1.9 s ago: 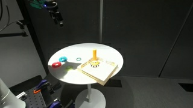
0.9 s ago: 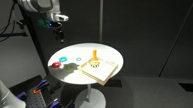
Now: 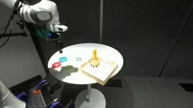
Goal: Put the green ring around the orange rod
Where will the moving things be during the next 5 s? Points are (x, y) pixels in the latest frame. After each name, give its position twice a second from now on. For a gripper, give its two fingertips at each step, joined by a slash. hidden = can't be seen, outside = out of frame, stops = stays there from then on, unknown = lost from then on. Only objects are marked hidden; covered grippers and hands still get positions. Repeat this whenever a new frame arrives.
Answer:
gripper: (61, 53)/(57, 50) (64, 60)/(61, 56) (67, 65)/(63, 61) (70, 67)/(66, 64) (72, 67)/(68, 64) (72, 68)/(69, 64) (73, 68)/(70, 64) (73, 68)/(71, 64) (73, 68)/(70, 64) (72, 69)/(69, 64) (71, 69)/(68, 65)

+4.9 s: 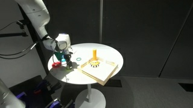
lime green ring: (69, 68) (69, 68) (69, 68) (69, 68) (70, 67) (73, 63) (79, 57) (85, 52) (89, 48) (92, 48) (94, 49)
gripper: (71, 69)/(68, 65) (70, 69)/(68, 65) (70, 71)/(67, 66) (70, 71)/(67, 67) (70, 70)/(68, 67) (73, 65)/(71, 62) (80, 60)/(77, 57) (86, 53)/(84, 51) (91, 50)/(88, 47) (93, 50)/(91, 47) (95, 51)/(93, 48)

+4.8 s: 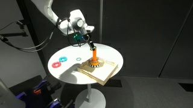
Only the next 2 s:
lime green ring: (93, 48) (94, 49) (94, 51) (94, 53) (94, 55)

